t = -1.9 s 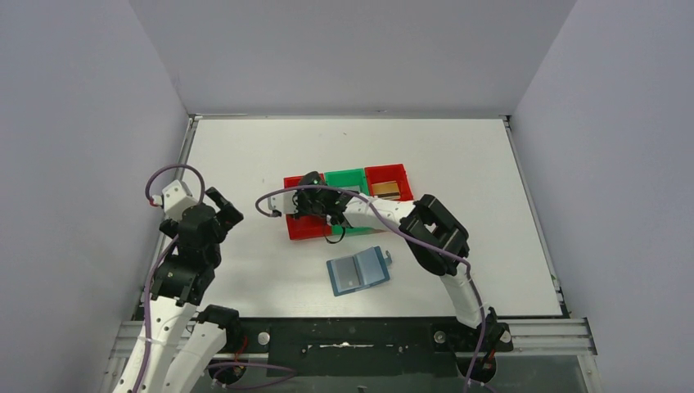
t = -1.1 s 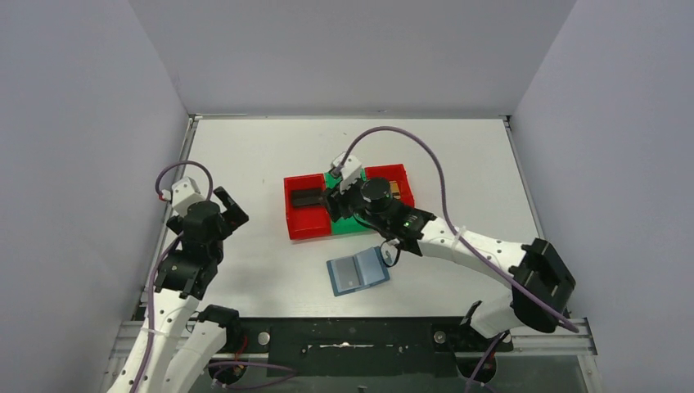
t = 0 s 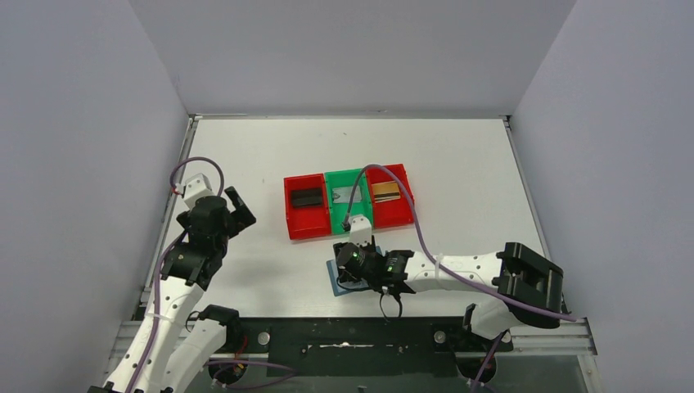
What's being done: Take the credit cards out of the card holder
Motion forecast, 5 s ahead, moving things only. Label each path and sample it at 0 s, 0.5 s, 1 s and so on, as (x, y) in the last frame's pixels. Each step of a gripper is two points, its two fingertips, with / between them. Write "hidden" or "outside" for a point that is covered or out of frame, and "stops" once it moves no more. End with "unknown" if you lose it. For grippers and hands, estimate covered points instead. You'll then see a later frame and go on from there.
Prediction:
left gripper: (231, 187)/(206, 199) (231, 187)/(206, 199) (259, 199)/(240, 208) (290, 213)/(277, 220) (321, 228)/(313, 236) (332, 241)/(329, 253) (338, 267)/(334, 273) (343, 271)/(337, 277) (352, 270)/(343, 278) stops
right gripper: (336, 261)/(342, 278) (331, 264)/(337, 282) (339, 264)/(342, 280) (346, 265)/(348, 277) (348, 268)/(353, 276) (348, 269)/(354, 275) (350, 269)/(355, 275) (356, 269)/(360, 275) (361, 267)/(365, 274) stops

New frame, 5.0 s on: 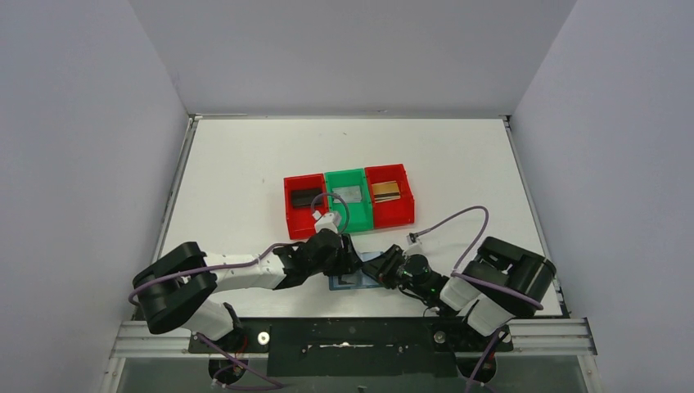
black credit card: (346, 271) (357, 271) (358, 271) (359, 271) (359, 270) (359, 270) (359, 270) (358, 269) (359, 269) (363, 269) (365, 269)
left gripper: (355, 268)/(345, 275) (363, 263)/(353, 273) (384, 263)/(373, 268) (374, 259)/(364, 265) (346, 261)/(340, 269) (346, 267)/(339, 274) (354, 269)/(346, 275) stops
right gripper: (362, 265)/(367, 271) (369, 262)/(373, 268) (394, 253)/(400, 266) (391, 252)/(399, 265) (372, 254)/(381, 266) (365, 262)/(372, 270) (366, 267)/(370, 274) (367, 269)/(370, 274) (367, 269)/(371, 274) (372, 269)/(375, 274) (373, 267)/(376, 273)

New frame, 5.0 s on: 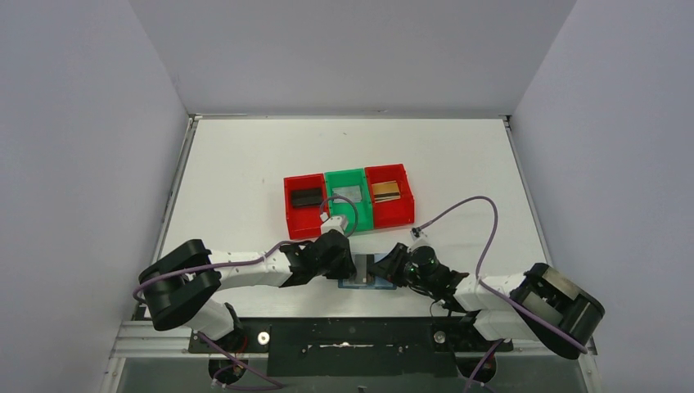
black credit card: (365, 269) (364, 269) (366, 268) (368, 265) (369, 265) (376, 259) (385, 250) (388, 241) (375, 229) hidden hidden
left gripper: (354, 271)/(348, 277) (354, 271)/(348, 277) (361, 263)/(354, 269) (363, 268)/(356, 274) (361, 268)/(354, 274) (359, 268)/(352, 274) (354, 263)/(348, 269) (323, 230)/(315, 238) (248, 183)/(228, 197) (238, 186)/(215, 199) (231, 188)/(206, 200)
right gripper: (373, 267)/(376, 273) (372, 267)/(375, 273) (374, 266)/(377, 271) (376, 264)/(379, 269) (376, 263)/(380, 268) (383, 258)/(386, 263) (391, 251)/(394, 255) (394, 245)/(396, 249) (377, 227)/(379, 232) (346, 198)/(350, 198) (323, 180)/(329, 177)

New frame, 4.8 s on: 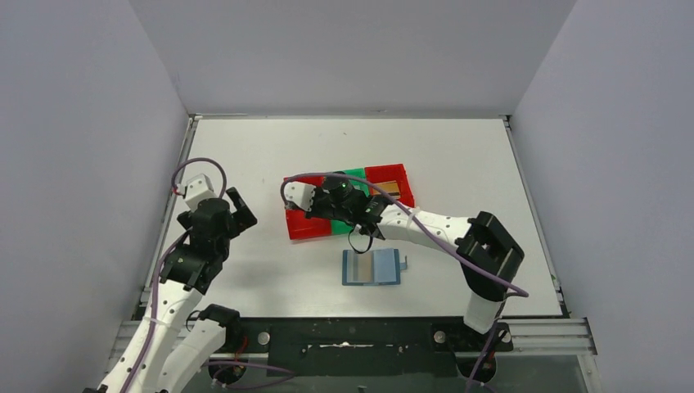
left gripper: (232, 188)/(207, 200) (228, 189)/(203, 202) (224, 190)/(199, 204) (222, 191)/(197, 205) (228, 191)/(203, 204) (232, 191)/(207, 203) (235, 191)/(210, 203) (253, 192)/(235, 203) (317, 219)/(305, 227) (355, 235)/(345, 240) (361, 233)/(350, 239)
right gripper: (325, 179)/(331, 176) (319, 182)/(325, 178) (312, 185)/(319, 180) (310, 188)/(318, 184) (333, 202)/(341, 199) (344, 242)/(349, 255) (340, 252)/(344, 268) (352, 255)/(355, 267) (360, 258)/(365, 266) (367, 258)/(372, 266) (373, 256)/(377, 265)

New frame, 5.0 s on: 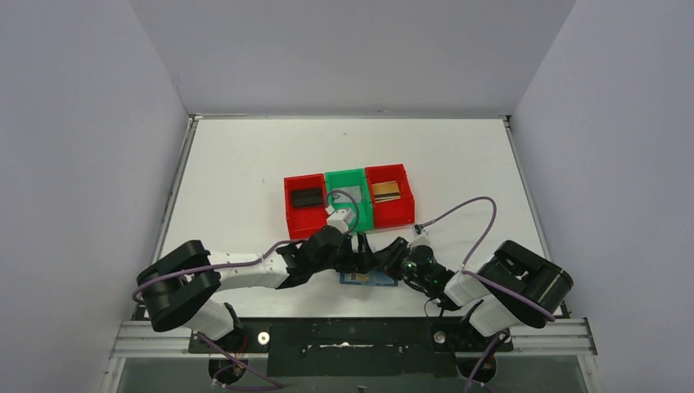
blue card holder: (369, 267) (369, 267) (371, 267) (383, 268) (394, 269) (395, 269) (395, 269) (394, 269) (390, 268) (382, 267) (373, 266)
gold credit card: (360, 266) (360, 266) (362, 266) (374, 266) (385, 266) (385, 266) (385, 266) (385, 265) (382, 263) (374, 263) (365, 263)
left gripper: (361, 233)/(350, 239) (359, 233)/(347, 240) (359, 233)/(347, 240) (375, 230)/(362, 236) (393, 229)/(380, 236) (406, 245)/(394, 250) (398, 234)/(386, 239) (356, 230)/(344, 236) (336, 230)/(325, 236) (344, 241)/(334, 247) (358, 257)/(350, 262)
right gripper: (373, 256)/(377, 265) (375, 257)/(380, 266) (377, 257)/(382, 266) (389, 256)/(394, 266) (408, 258)/(415, 269) (429, 263)/(434, 273) (418, 251)/(425, 266) (396, 258)/(402, 268) (387, 262)/(391, 268) (380, 262)/(384, 268) (371, 262)/(375, 267)

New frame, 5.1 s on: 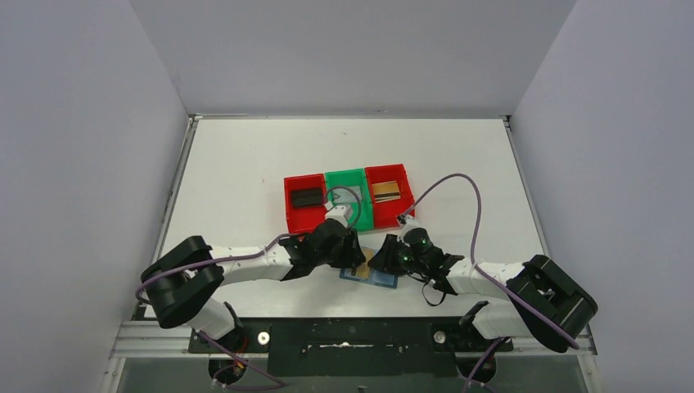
left gripper: (361, 261)/(354, 266) (360, 263)/(352, 269) (358, 266)/(351, 273) (352, 265)/(346, 273) stops

